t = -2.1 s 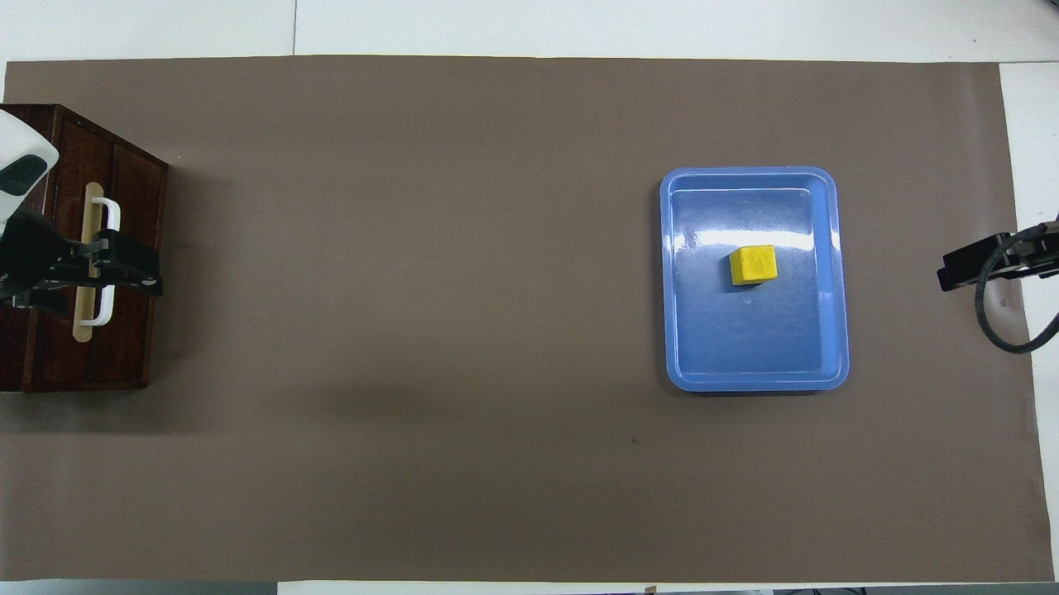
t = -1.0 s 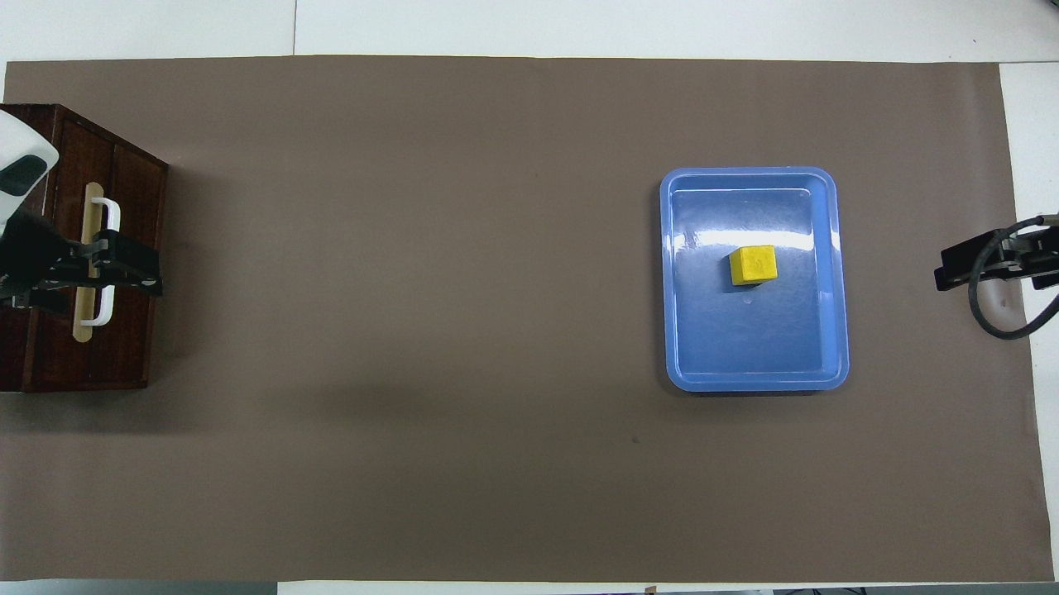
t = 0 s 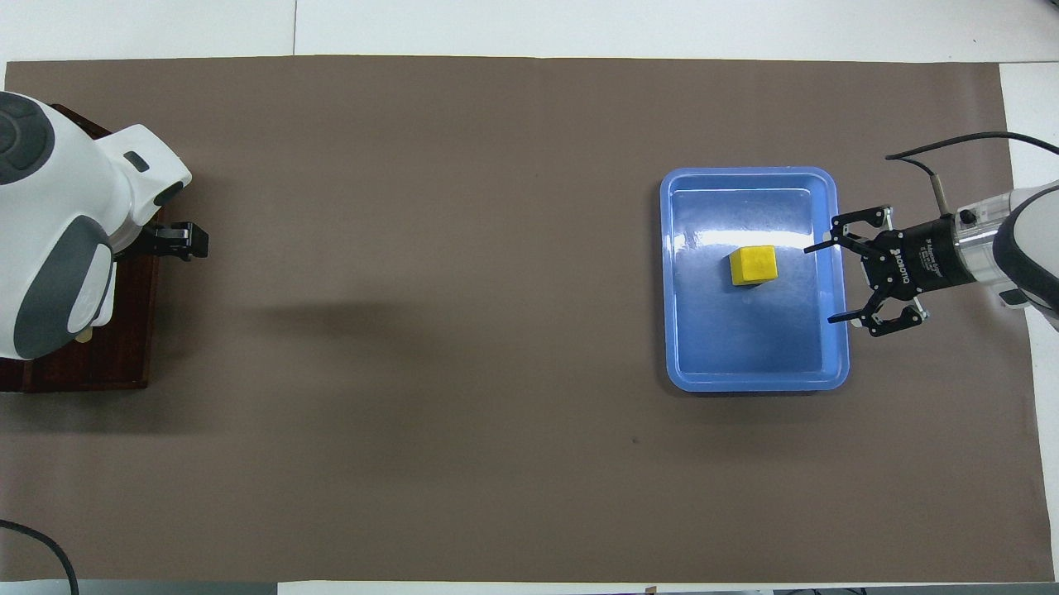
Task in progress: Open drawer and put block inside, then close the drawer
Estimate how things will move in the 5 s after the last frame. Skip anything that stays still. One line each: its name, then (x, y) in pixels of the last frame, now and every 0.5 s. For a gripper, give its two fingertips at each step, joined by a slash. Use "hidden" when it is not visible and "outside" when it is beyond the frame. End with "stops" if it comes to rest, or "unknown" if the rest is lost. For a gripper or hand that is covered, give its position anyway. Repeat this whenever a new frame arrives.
yellow block: (753, 264) (753, 264) (753, 264) (753, 266) (753, 274) (745, 261) (687, 209) (581, 209) (521, 218) (493, 226) (493, 227)
wooden drawer with white handle: (69, 256) (69, 256) (71, 256) (97, 253) (127, 251) stops
robot's left gripper: (185, 248)/(101, 244) (176, 247)/(98, 242) (186, 258)/(111, 251) (289, 258)/(220, 247) (299, 250)/(227, 242) (315, 222)/(237, 242) (337, 191)/(285, 247) (371, 165)/(365, 239) (461, 199)/(473, 270) (477, 198)/(492, 266) (484, 212)/(493, 252)
robot's right gripper: (828, 315)/(806, 252) (793, 311)/(778, 252) (783, 297)/(771, 239) (772, 301)/(758, 244) (763, 288)/(756, 255) (766, 275)/(759, 241) (692, 226)/(683, 187) (561, 230)/(555, 190) (504, 247)/(499, 206) stops

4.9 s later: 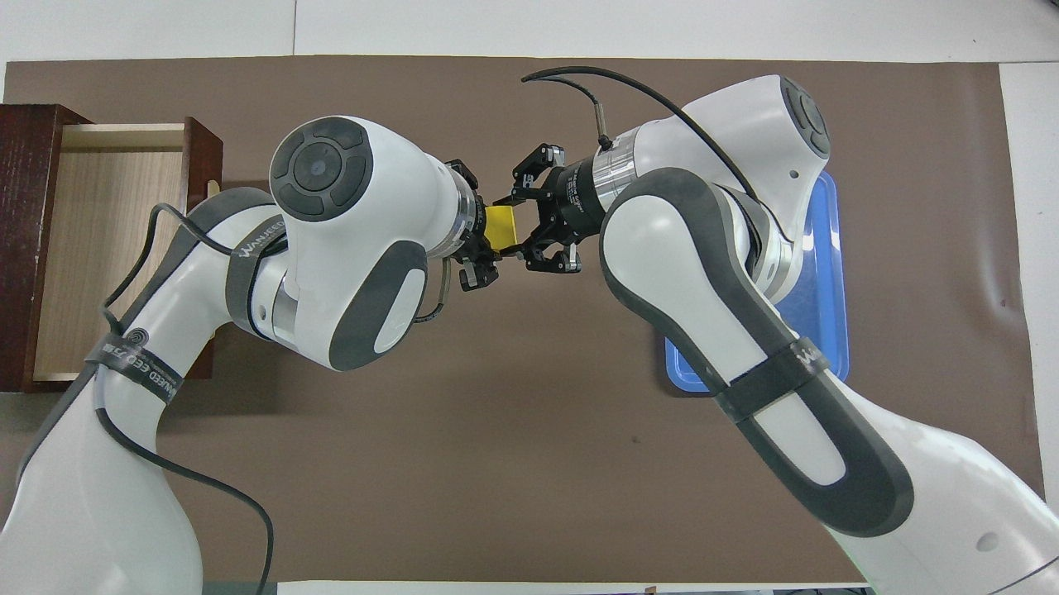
yellow block: (493, 226) (492, 230) (348, 207) (166, 195) (145, 255) (148, 268) (134, 269) (88, 269) hidden hidden hidden
wooden drawer with white handle: (127, 251) (127, 251) (127, 251) (127, 251) (127, 251) (127, 251) (122, 251) (103, 252) (76, 255) stops
robot's left gripper: (484, 212)/(493, 253) (482, 213)/(491, 254) (321, 182)/(323, 225) (97, 188)/(98, 233) (154, 244)/(157, 282) (125, 211)/(127, 280) (249, 209)/(237, 277) (189, 211)/(179, 278) (83, 207)/(72, 274) (97, 199)/(78, 266) (139, 221)/(66, 269)
robot's right gripper: (505, 249)/(499, 207) (508, 248)/(502, 201) (569, 237)/(562, 163) (751, 243)/(708, 178) (924, 238)/(846, 217) (1034, 267)/(939, 267) (1025, 280)/(934, 283) (1043, 285)/(950, 286) (1035, 285)/(944, 285) (1031, 288)/(942, 287) (1043, 283)/(951, 283)

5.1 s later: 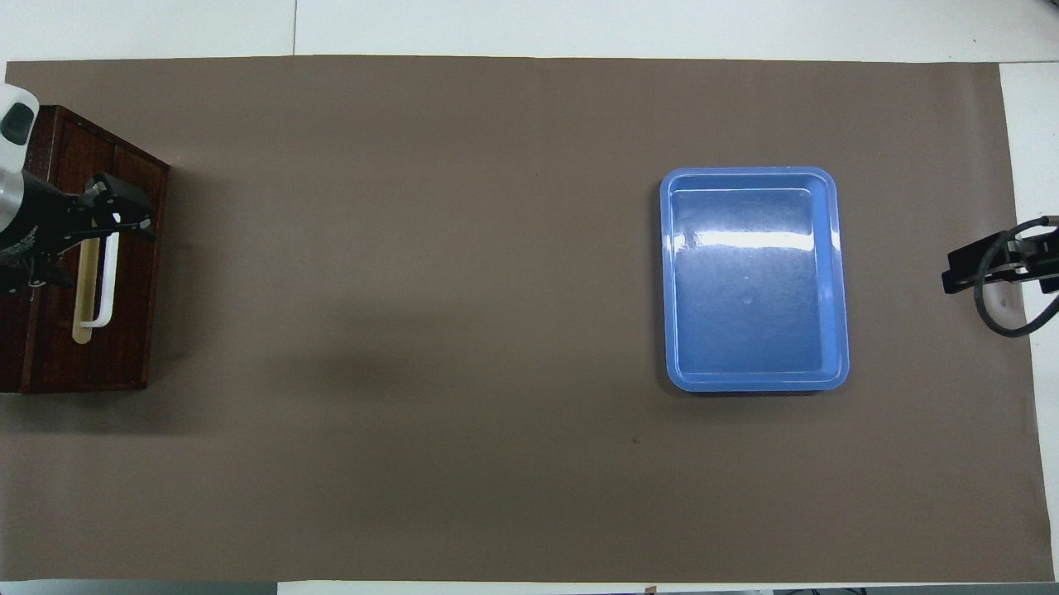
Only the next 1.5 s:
robot's left gripper: (147, 232)/(69, 274) (151, 273)/(63, 293) (149, 284)/(59, 298) (145, 287)/(55, 300)

